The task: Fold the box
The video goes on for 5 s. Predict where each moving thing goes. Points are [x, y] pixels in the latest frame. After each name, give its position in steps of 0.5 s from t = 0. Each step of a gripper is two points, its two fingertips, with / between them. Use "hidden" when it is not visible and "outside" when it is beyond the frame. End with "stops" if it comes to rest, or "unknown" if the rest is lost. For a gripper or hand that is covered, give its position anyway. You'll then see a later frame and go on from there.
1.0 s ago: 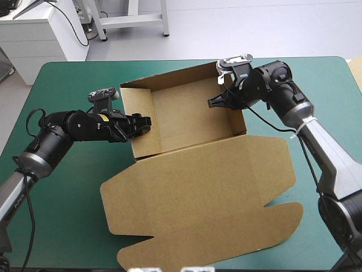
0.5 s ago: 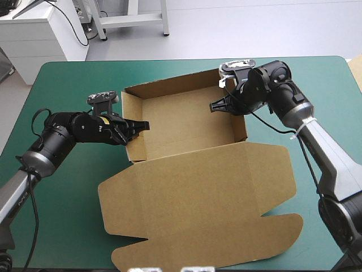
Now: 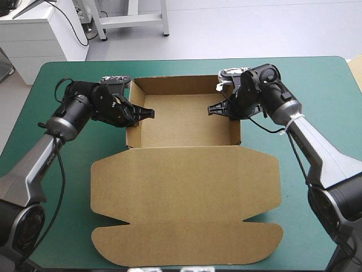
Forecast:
brown cardboard box: [186, 176] [187, 185] [187, 185] [187, 185] [187, 185] [187, 185] [187, 185] [189, 185] [193, 186] [225, 152] [295, 143]
left gripper: [138, 125]/[133, 125] [146, 136]/[140, 135] [152, 131]/[137, 130] [149, 110]/[131, 109] [126, 107]/[111, 99] [80, 176]/[75, 141] [79, 244]/[74, 206] [86, 266]/[80, 231] [88, 268]/[82, 232] stops
right gripper: [231, 120]/[236, 120] [232, 135]/[238, 134] [229, 135]/[242, 134] [233, 119]/[248, 118] [239, 108]/[258, 108] [233, 124]/[250, 123] [230, 132]/[245, 132] [230, 138]/[242, 137] [233, 138]/[239, 137] [271, 113]/[276, 111] [347, 115]/[348, 116]

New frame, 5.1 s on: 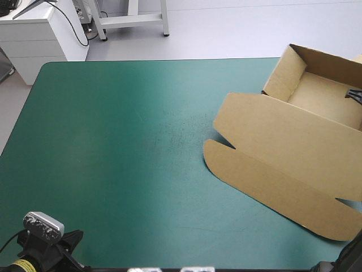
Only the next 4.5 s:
brown cardboard box: [309, 143] [313, 149] [316, 155] stops
right gripper: [361, 117]/[361, 118] [361, 116]/[361, 119] [361, 115]/[361, 120] [349, 143]/[361, 148] [326, 190]/[358, 193] [310, 223]/[351, 223] [306, 230]/[346, 227] stops

